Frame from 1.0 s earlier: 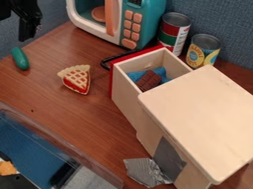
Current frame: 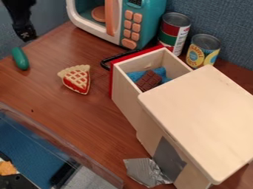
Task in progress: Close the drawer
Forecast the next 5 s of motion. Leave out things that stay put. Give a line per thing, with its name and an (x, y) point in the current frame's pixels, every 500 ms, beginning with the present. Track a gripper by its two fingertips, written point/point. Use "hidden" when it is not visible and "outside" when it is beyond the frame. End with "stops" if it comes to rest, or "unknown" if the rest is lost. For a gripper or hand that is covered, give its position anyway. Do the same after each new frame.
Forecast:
wooden drawer with red front and black handle: (150, 85) (150, 85) (150, 85) (150, 85) (150, 85) (151, 87) (159, 95) (170, 108) (184, 122) stops
black robot gripper: (31, 40)/(27, 17) (47, 39)/(55, 19) (72, 42)/(85, 24) (93, 52)/(107, 36) (99, 69)/(113, 52) (100, 79)/(114, 61) (104, 86)/(117, 70) (109, 100)/(124, 82) (107, 100)/(122, 80) (82, 75)/(94, 53) (58, 51)/(66, 26)

